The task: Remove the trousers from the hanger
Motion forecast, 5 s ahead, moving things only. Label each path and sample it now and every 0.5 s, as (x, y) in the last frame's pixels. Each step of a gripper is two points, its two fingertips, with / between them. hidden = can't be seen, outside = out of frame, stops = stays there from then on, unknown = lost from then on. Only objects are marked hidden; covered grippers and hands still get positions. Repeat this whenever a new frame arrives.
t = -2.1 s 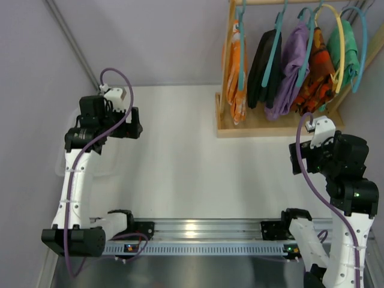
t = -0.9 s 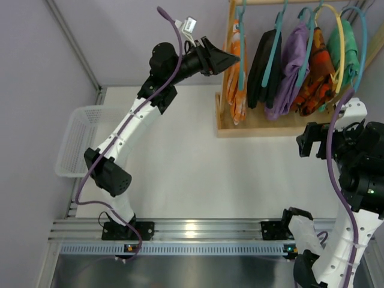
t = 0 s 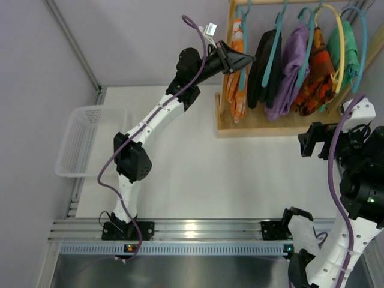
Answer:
orange and white trousers: (237, 71) (238, 66) (239, 76) (239, 92) (239, 109) (232, 109) (220, 105) (210, 106) (185, 98) (188, 117) (186, 110)
teal hanger: (244, 44) (246, 41) (245, 52) (243, 68) (240, 84) (231, 96) (223, 92) (208, 94) (189, 94) (185, 105) (181, 97)
robot's left gripper: (254, 57)/(254, 57) (257, 51)/(257, 51) (262, 53)/(262, 53) (258, 68)/(259, 68) (246, 104)/(246, 104) (234, 121)/(234, 122) (230, 119)/(230, 119) (217, 117)/(218, 117) (175, 103)/(186, 116) (153, 131)/(172, 151) (164, 124)/(181, 143)
robot's right gripper: (301, 135)/(331, 133) (300, 137)/(330, 135) (299, 136)/(329, 134) (302, 125)/(331, 124) (293, 108)/(314, 108) (280, 83)/(286, 89) (229, 88)/(233, 90) (196, 90)/(198, 91) (175, 101)/(176, 101) (173, 104)/(173, 104) (168, 83)/(168, 83)

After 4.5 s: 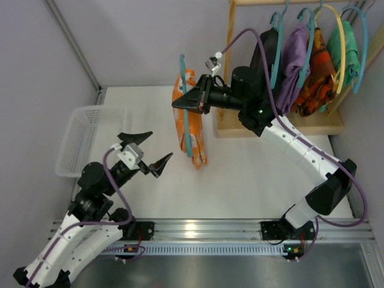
orange and white trousers: (188, 117) (186, 110) (183, 102) (179, 99) (179, 99) (180, 103) (179, 112) (166, 86) (122, 75) (65, 99) (60, 123)
teal hanger: (185, 105) (181, 97) (178, 89) (176, 87) (176, 86) (181, 91) (188, 101) (194, 103) (200, 108) stops
robot's left gripper: (154, 131)/(172, 151) (164, 124)/(181, 143) (164, 117)/(182, 133) (163, 117)/(178, 130) (168, 108)/(182, 118) (172, 109)/(173, 109) (163, 95)/(165, 95) (150, 65)/(152, 66) (91, 42)/(94, 42) (40, 89)/(43, 88) (36, 111)/(38, 110)
robot's right gripper: (173, 104)/(173, 104) (168, 83)/(168, 83) (162, 86)/(162, 86) (162, 86)/(162, 86) (162, 85)/(162, 85) (170, 86)/(170, 86) (181, 111)/(181, 111) (185, 117)/(185, 117) (193, 120)/(193, 120) stops

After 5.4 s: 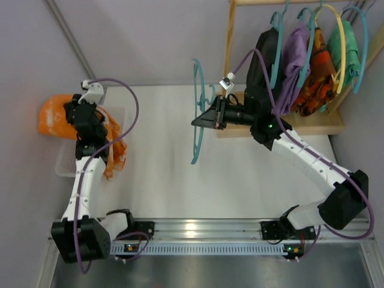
orange and white trousers: (85, 127) (109, 135) stops
teal hanger: (200, 109) (203, 108) (208, 107) (241, 103) (253, 85) (252, 75) (252, 75) (236, 67) (238, 48) (234, 42) (234, 38)
robot's left gripper: (65, 104)/(66, 104) (87, 116)/(96, 118) (84, 113)/(109, 115) (116, 94)/(136, 104) (193, 104)/(203, 124) (228, 117)/(237, 134) (229, 112)/(231, 114) (220, 107)/(222, 108) (222, 89)/(224, 90) (222, 72)/(225, 73) (226, 67)/(228, 68)
robot's right gripper: (193, 122)/(193, 122) (195, 123)/(195, 123) (200, 125)/(200, 125) (228, 130)/(228, 130) (240, 102)/(240, 102) (235, 93)/(235, 93) (234, 87)/(235, 88) (236, 80)/(246, 90) (260, 72)/(269, 82) (271, 73)/(280, 83) (270, 74)/(279, 84)

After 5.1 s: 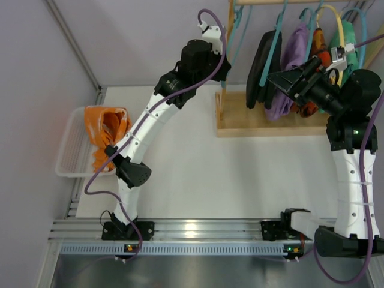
black trousers: (263, 70) (264, 69) (264, 70) (263, 69) (264, 70) (263, 67) (264, 64) (263, 63) (260, 63) (264, 66) (264, 86)
teal hanger: (274, 43) (274, 43) (272, 43) (271, 43) (272, 43) (272, 42) (269, 42) (266, 42) (266, 43) (271, 50) (278, 69)
robot's left gripper: (226, 65)/(228, 66) (228, 61)/(230, 62) (219, 64)/(233, 66) (193, 53)/(217, 62) (146, 94)/(168, 101) (118, 107)/(141, 107) (118, 107)/(140, 106) (118, 107)/(140, 105) (119, 107)/(141, 105) (120, 101)/(142, 101) (136, 107)/(156, 118)
robot's right gripper: (270, 75)/(279, 85) (269, 77)/(278, 88) (270, 79)/(280, 87) (274, 81)/(290, 85) (277, 75)/(292, 80) (269, 47)/(275, 55) (264, 37)/(267, 43) (256, 40)/(256, 40) (256, 35)/(256, 35) (260, 42)/(260, 42) (266, 71)/(266, 71)

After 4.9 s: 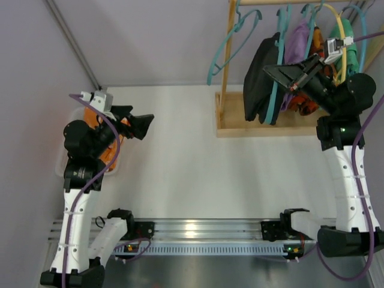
black trousers: (263, 82) (265, 102) (268, 106) (268, 109) (268, 109) (268, 107) (267, 104) (262, 109) (249, 124) (239, 109) (209, 91)
teal hanger: (278, 65) (279, 84) (282, 89) (283, 91) (283, 91) (283, 89) (285, 87) (281, 97) (267, 112) (264, 117) (260, 123)
robot's left gripper: (132, 105)/(152, 114) (178, 115)/(195, 135) (231, 129)/(245, 150) (251, 121)/(267, 141) (256, 118)/(269, 133) (252, 117)/(265, 132) (260, 115)/(265, 121) (251, 109)/(251, 110) (244, 108)/(244, 108) (238, 85)/(238, 85) (193, 52)/(194, 52)
robot's right gripper: (265, 66)/(265, 66) (267, 86)/(267, 86) (269, 90)/(269, 90) (270, 91)/(270, 91) (271, 91)/(271, 91) (271, 90)/(271, 90) (272, 91)/(272, 91) (267, 105)/(267, 105) (257, 119)/(257, 119) (255, 125)/(255, 125) (253, 132)/(253, 132)

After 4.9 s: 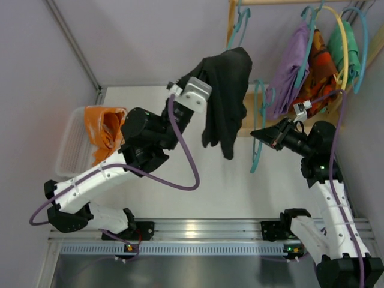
black trousers: (221, 93) (130, 85) (42, 137) (48, 166) (60, 154) (90, 150) (97, 145) stops
teal hanger: (260, 123) (260, 125) (260, 125) (261, 123) (261, 123) (262, 122) (264, 118) (268, 113) (272, 76) (272, 46) (259, 43)
robot's left gripper: (206, 60)/(206, 60) (86, 39)/(86, 39) (6, 103)/(6, 103) (11, 145)/(12, 145) (38, 123)/(39, 123) (80, 117)/(80, 117) (90, 125)/(105, 124) (74, 98)/(101, 99) (101, 95)/(126, 107) (107, 91)/(131, 106) (107, 92)/(131, 107)
robot's right gripper: (253, 131)/(253, 131) (253, 134)/(253, 134) (253, 133)/(253, 133) (254, 131)/(254, 131) (253, 131)/(253, 131) (254, 130)/(254, 130) (256, 127)/(256, 127) (259, 128)/(259, 128) (266, 92)/(266, 92) (261, 51)/(261, 51) (246, 44)/(246, 44)

